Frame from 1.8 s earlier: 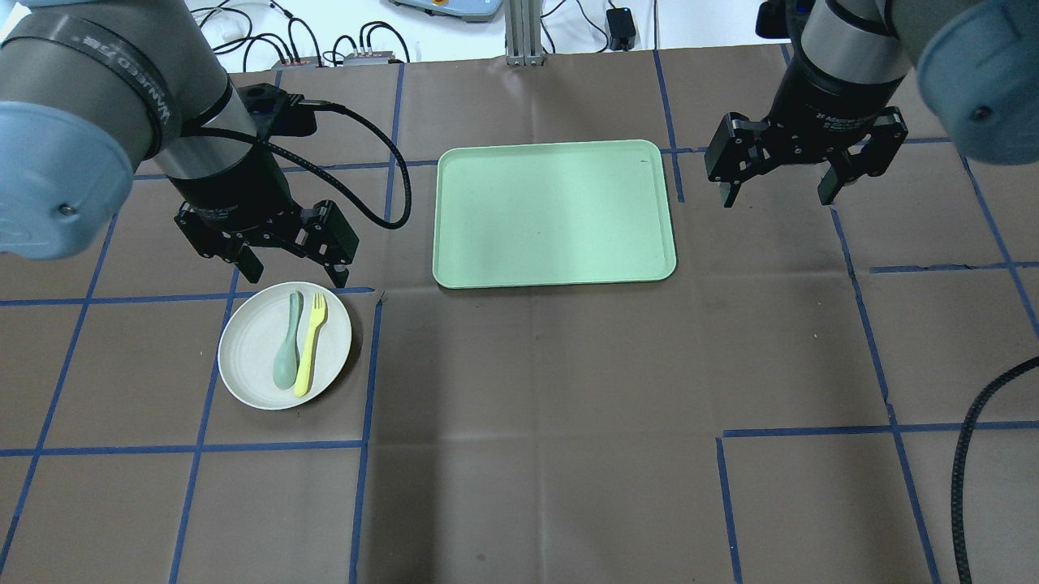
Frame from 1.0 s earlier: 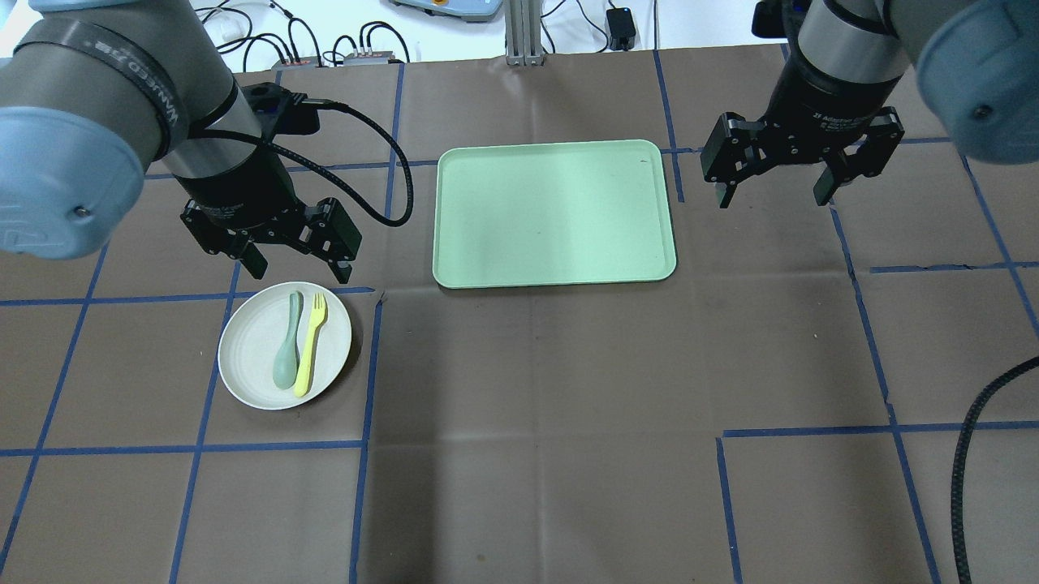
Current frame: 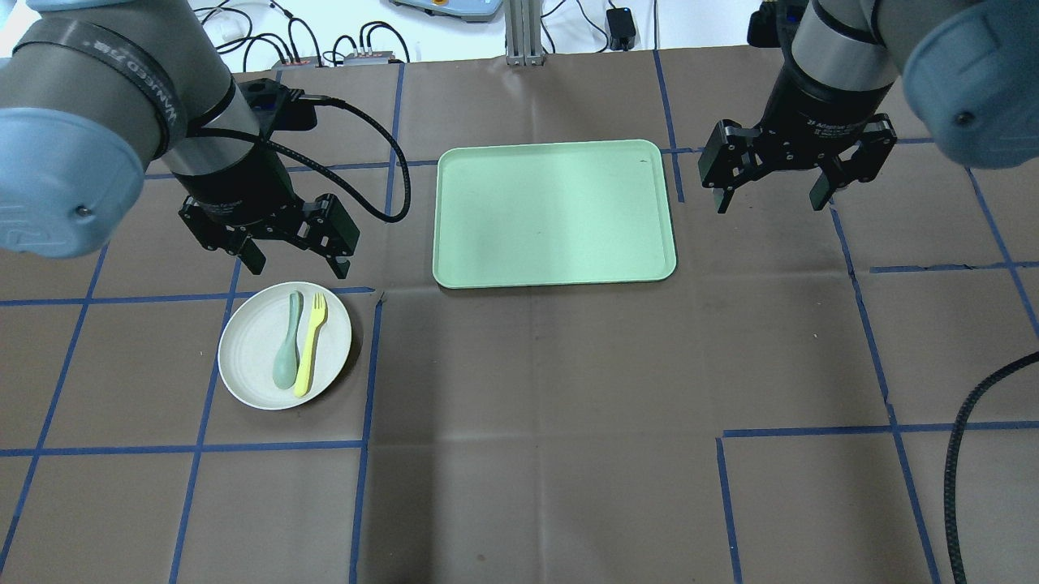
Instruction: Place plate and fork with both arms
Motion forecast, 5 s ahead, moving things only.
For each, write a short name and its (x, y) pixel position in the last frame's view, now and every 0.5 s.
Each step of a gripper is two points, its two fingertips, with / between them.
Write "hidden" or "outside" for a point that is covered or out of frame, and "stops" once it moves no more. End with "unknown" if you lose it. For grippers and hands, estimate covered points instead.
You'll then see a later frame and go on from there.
white round plate: (286, 346) (286, 346) (286, 346) (286, 346) (286, 346) (286, 346) (286, 346) (286, 346) (286, 346) (287, 347) (351, 310)
pale green spoon: (287, 342) (287, 342) (287, 342) (287, 342) (287, 342) (287, 342) (287, 342) (287, 342) (287, 342) (289, 344) (352, 307)
yellow fork: (310, 344) (310, 344) (310, 344) (310, 344) (310, 344) (310, 344) (310, 344) (310, 344) (310, 344) (311, 345) (375, 308)
robot's left gripper: (265, 269)/(341, 272) (243, 284)/(315, 286) (209, 313)/(269, 319) (197, 334)/(249, 340) (204, 340)/(252, 339) (214, 342)/(252, 341) (220, 348)/(249, 347) (219, 351)/(243, 349) (226, 351)/(237, 351) (238, 341)/(240, 341) (290, 314)/(292, 314)

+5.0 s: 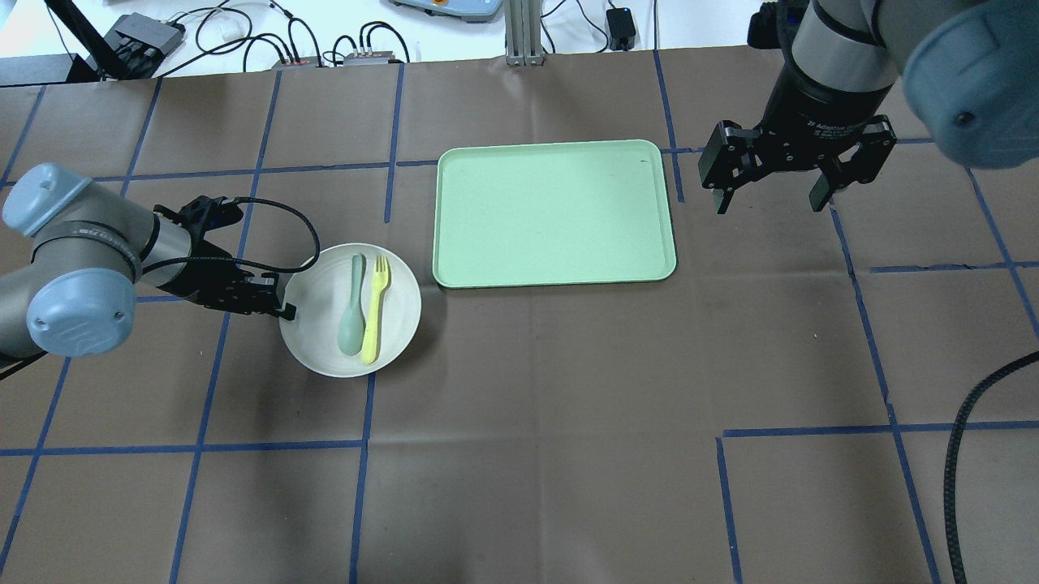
white round plate: (351, 310) (440, 263) (490, 233) (535, 204) stops
pale green spoon: (352, 307) (439, 263) (488, 233) (533, 206) stops
yellow fork: (375, 308) (461, 263) (509, 233) (551, 206) stops
robot's left gripper: (290, 314)/(292, 314) (381, 269)/(384, 268) (456, 214)/(459, 213) (478, 211)/(480, 210) (477, 205)/(479, 204) (475, 206)/(478, 205) (473, 205)/(478, 203) (450, 202)/(484, 190) (364, 206)/(426, 195) (293, 244)/(370, 242) (275, 289)/(356, 287)
robot's right gripper: (723, 206)/(810, 204) (724, 206)/(811, 204) (724, 206)/(811, 204) (724, 206)/(811, 205) (725, 207)/(812, 204) (725, 205)/(812, 202) (723, 196)/(809, 193) (720, 185)/(805, 182) (709, 174)/(792, 171) (704, 156)/(786, 153) (667, 155)/(744, 152)

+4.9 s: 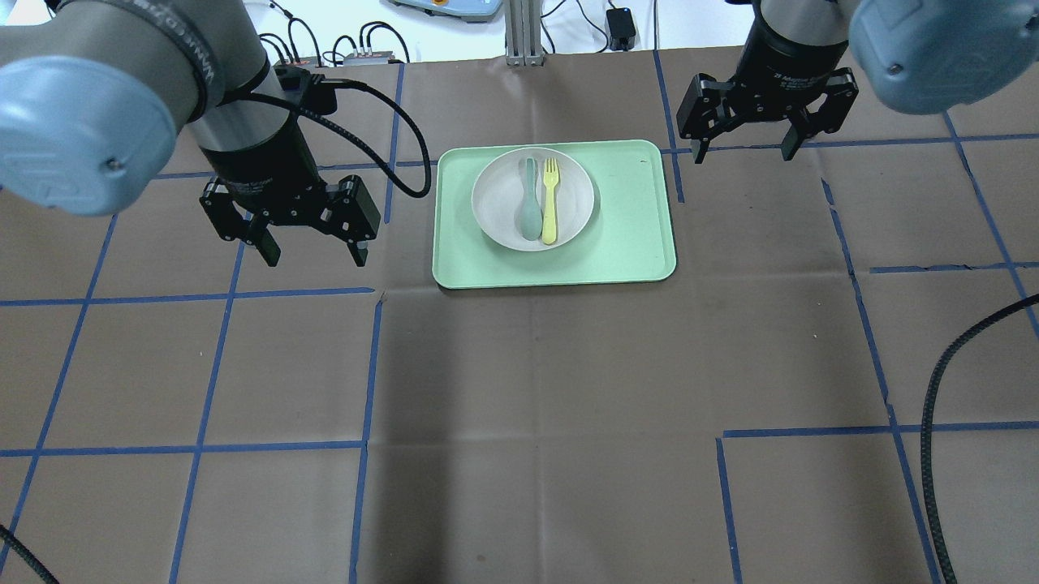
robot's right gripper: (685, 156)/(765, 154) (598, 149)/(669, 146) (544, 155)/(608, 153) (545, 170)/(584, 169) (540, 184)/(572, 183) (541, 193)/(572, 192) (544, 200)/(572, 199) (544, 207)/(572, 206) (543, 211)/(571, 210) (548, 208)/(565, 208) (548, 197)/(558, 196)

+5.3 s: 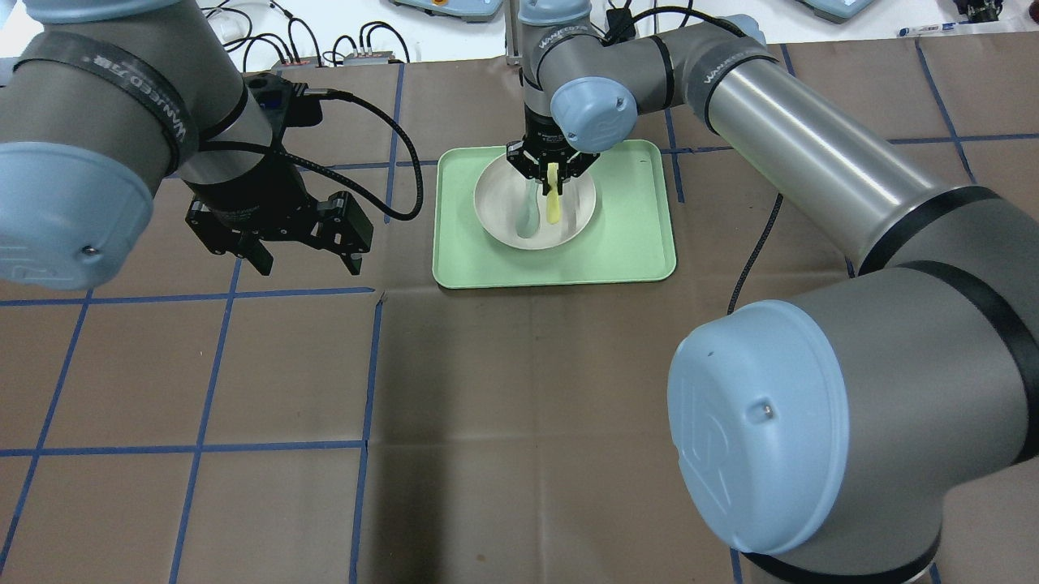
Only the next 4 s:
yellow fork: (554, 178) (606, 165) (622, 182) (634, 202) stops
robot's left gripper: (273, 268)/(354, 266) (269, 266)/(351, 265) (264, 263)/(348, 262) (259, 274)/(344, 273) (261, 283)/(345, 282) (261, 281)/(345, 281) (262, 283)/(345, 283) (260, 279)/(344, 279) (252, 271)/(338, 272)
robot's right gripper: (550, 189)/(561, 189) (595, 177)/(606, 176) (634, 197)/(645, 196) (633, 205)/(644, 205) (625, 182)/(678, 179) (662, 171)/(729, 164) (710, 210)/(786, 202) (722, 219)/(803, 211) (723, 202)/(805, 193)

